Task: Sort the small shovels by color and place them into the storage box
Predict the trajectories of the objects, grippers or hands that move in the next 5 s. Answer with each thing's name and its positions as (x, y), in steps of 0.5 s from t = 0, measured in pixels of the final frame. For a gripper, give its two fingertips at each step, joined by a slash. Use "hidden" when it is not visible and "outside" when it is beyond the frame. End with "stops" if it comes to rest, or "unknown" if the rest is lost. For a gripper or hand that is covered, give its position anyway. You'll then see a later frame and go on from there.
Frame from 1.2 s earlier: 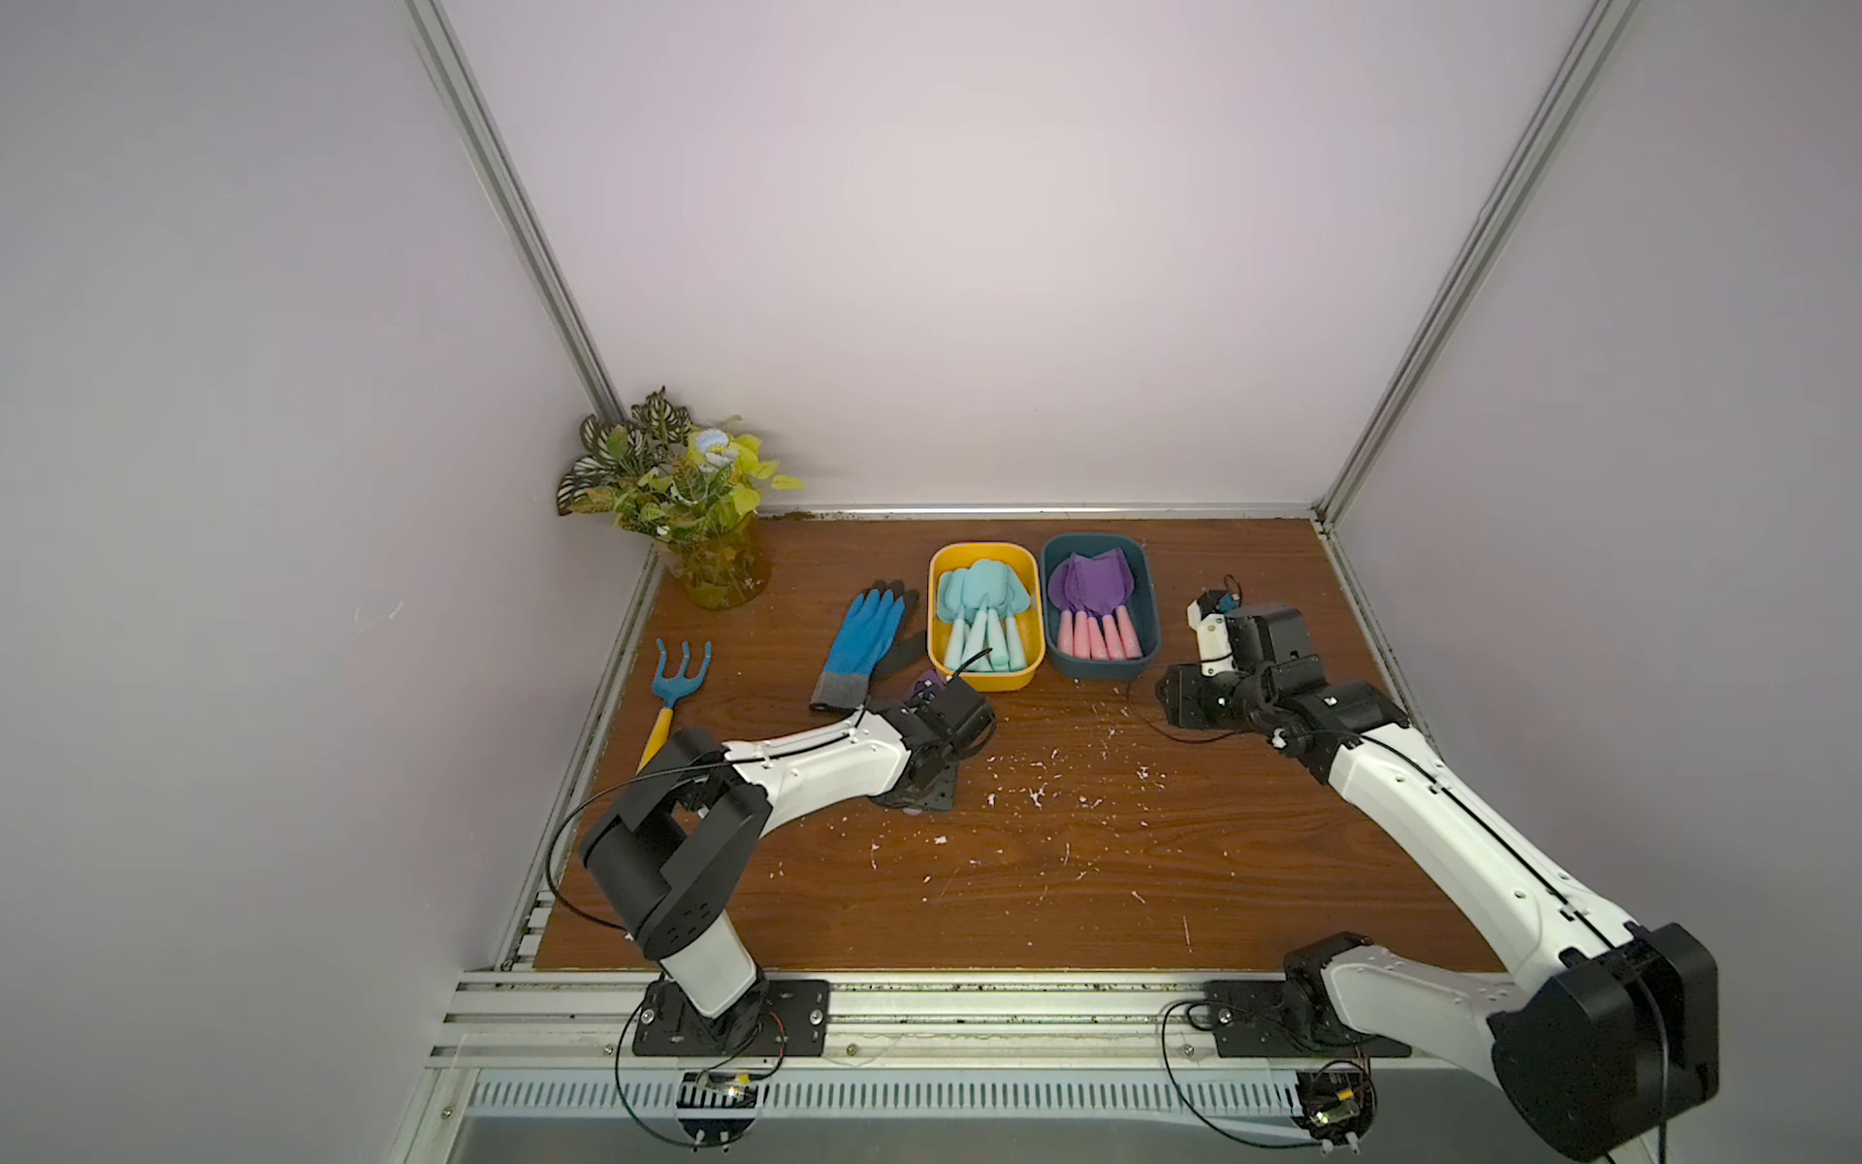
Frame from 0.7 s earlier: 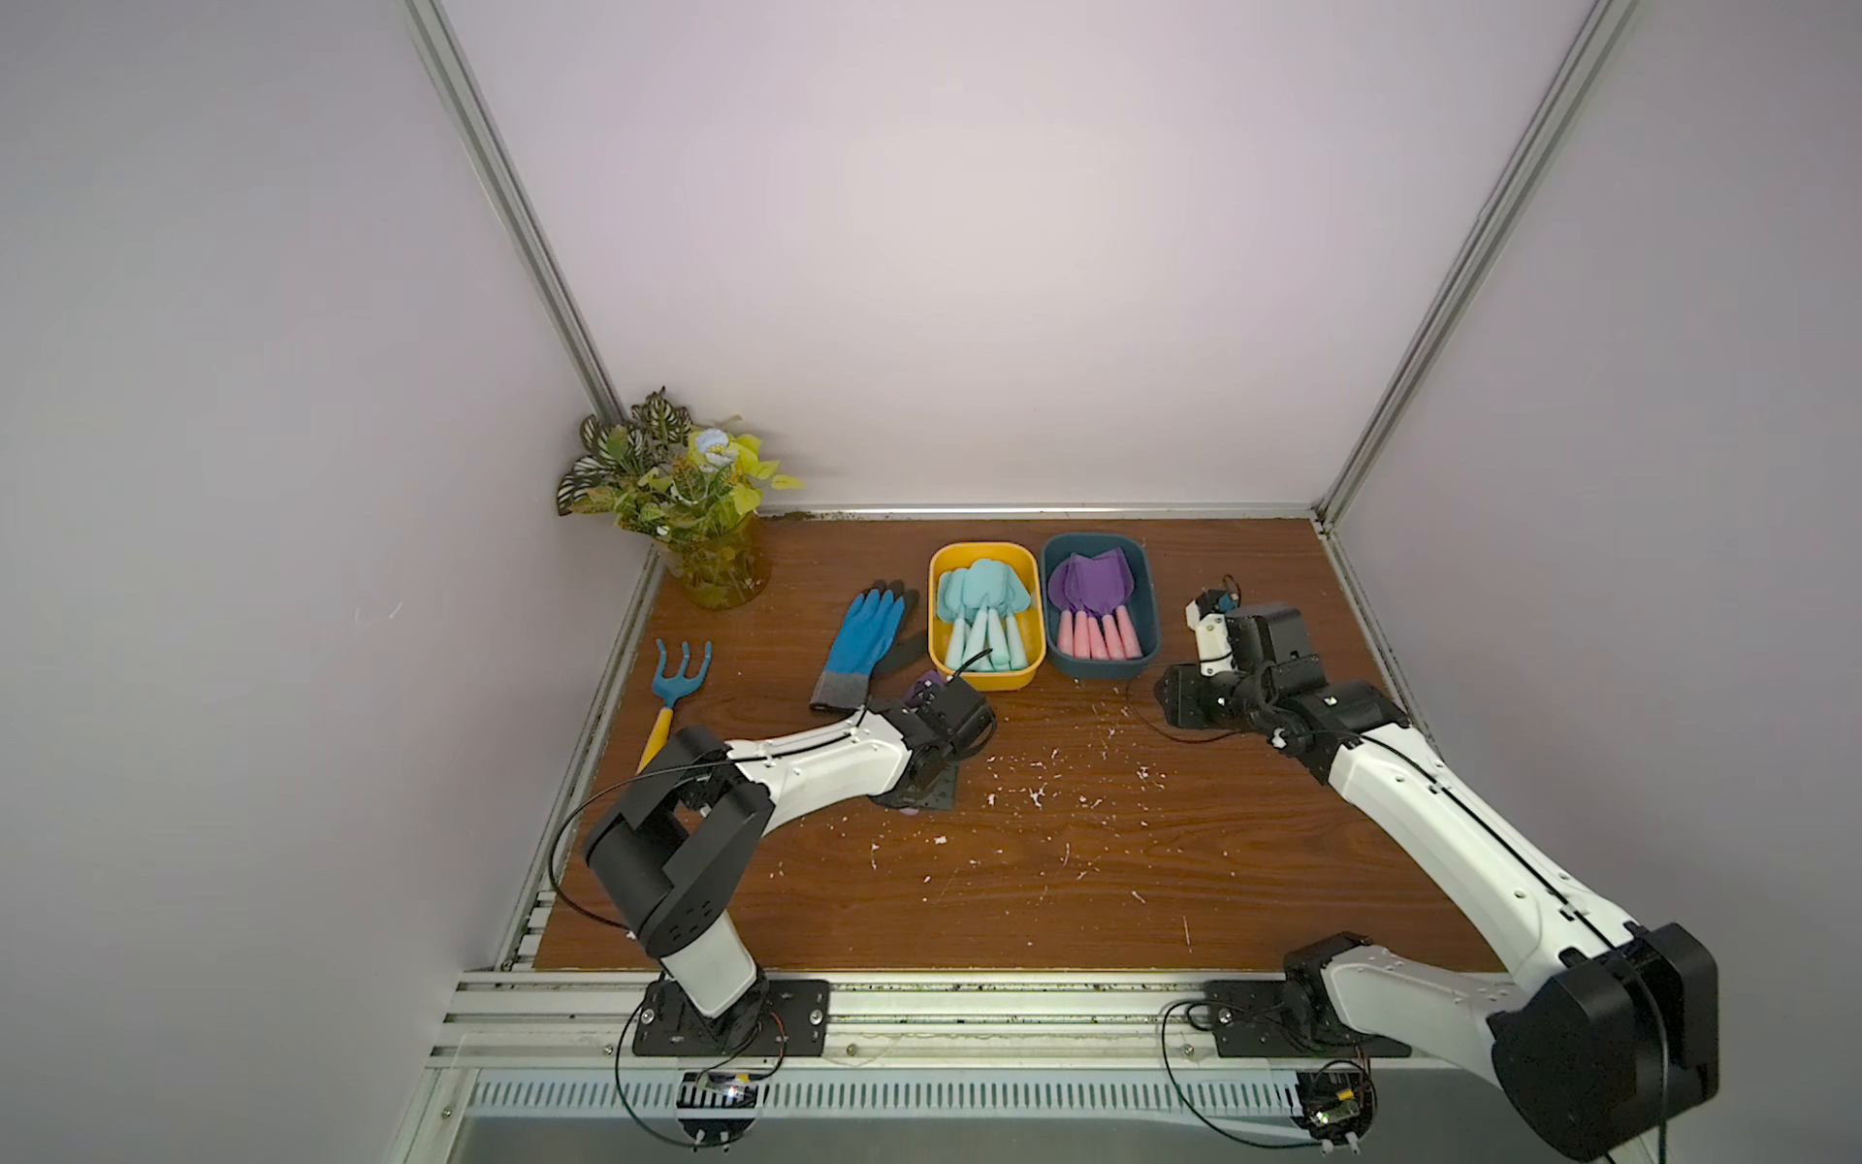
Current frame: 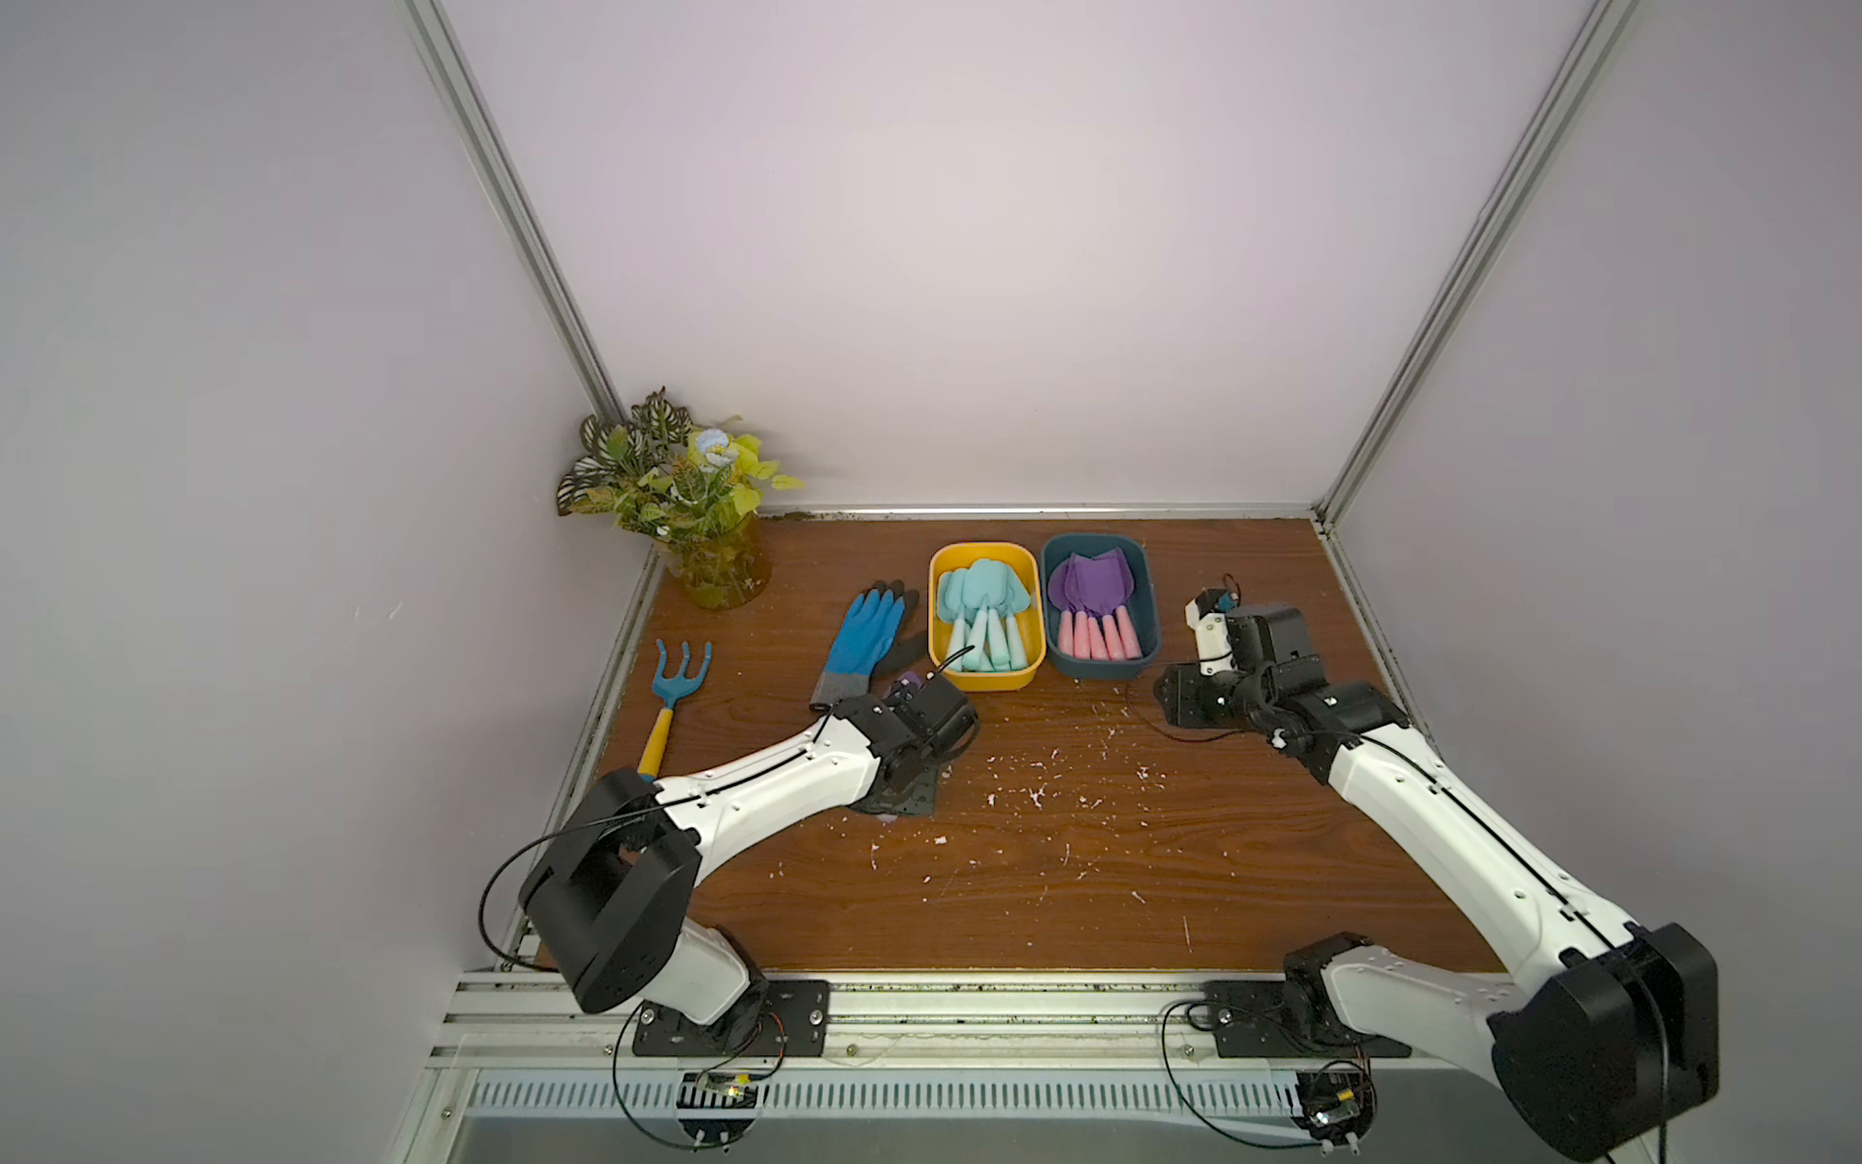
purple shovel with pink handle: (908, 725) hidden (1071, 527) (1106, 549) (1108, 574) (1108, 585) (1104, 594) stops
robot's left gripper: (885, 791)/(902, 792) (938, 694)/(957, 694) (1058, 592)/(1076, 591) (1102, 598)/(1119, 597) (1101, 628)/(1117, 627) (1105, 625)/(1120, 624) (1095, 635)/(1110, 634) (1090, 639)/(1105, 638) (1089, 638)/(1108, 637) (1084, 635)/(1114, 634) (1061, 571)/(1108, 576)
robot's right gripper: (1156, 683)/(1187, 684) (1167, 679)/(1199, 679) (1194, 678)/(1228, 679) (1202, 678)/(1236, 681) (1205, 677)/(1240, 679) (1205, 680)/(1240, 682) (1205, 680)/(1240, 682) (1204, 681)/(1240, 682) (1204, 684)/(1241, 685) (1205, 688)/(1243, 689) (1204, 671)/(1243, 674)

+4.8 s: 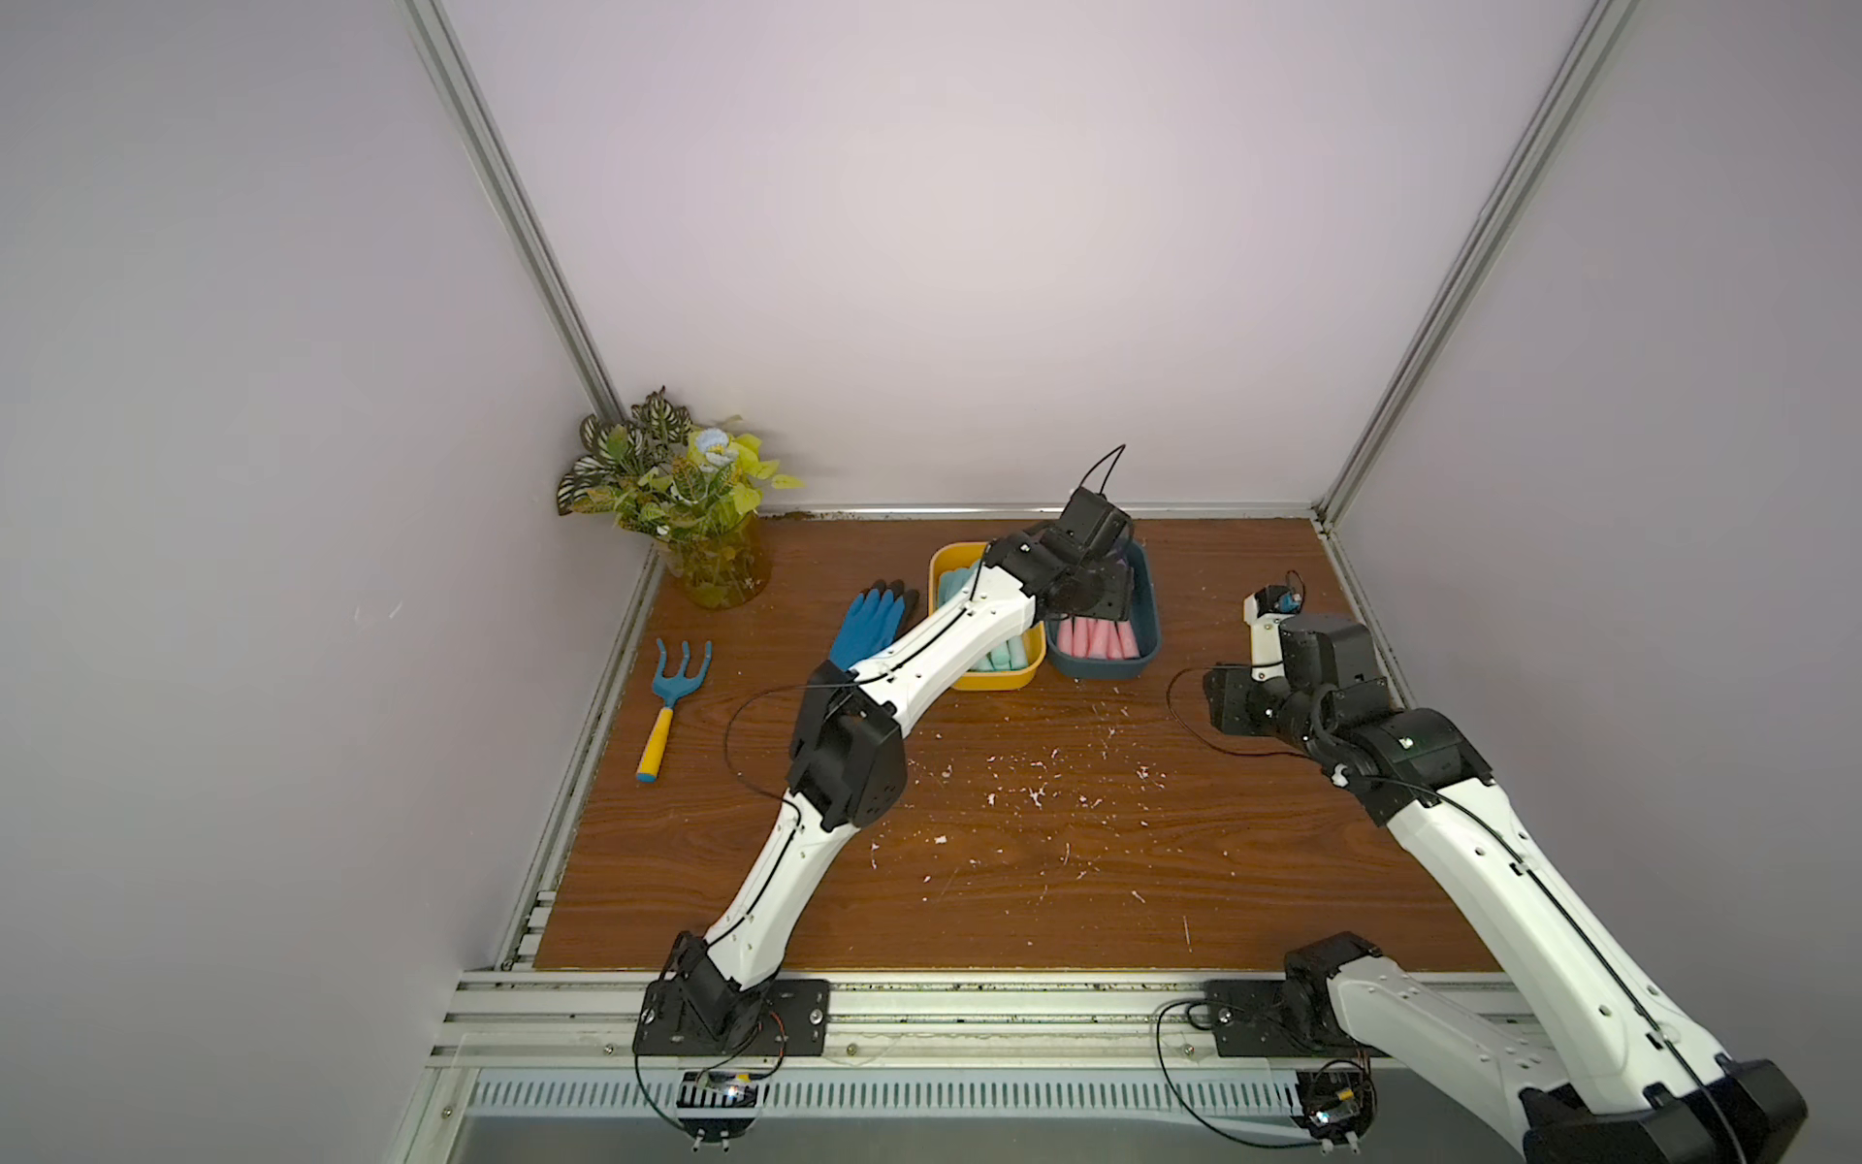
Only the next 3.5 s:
robot's left gripper: (1084, 593)/(1127, 595) (916, 602)/(979, 606) (739, 667)/(817, 649) (710, 703)/(787, 679) (677, 716)/(750, 685) (700, 691)/(773, 671) stops
robot's right gripper: (1207, 675)/(1245, 678) (1199, 656)/(1236, 663) (1225, 655)/(1293, 667) (1230, 690)/(1306, 703) (1227, 681)/(1302, 690) stops

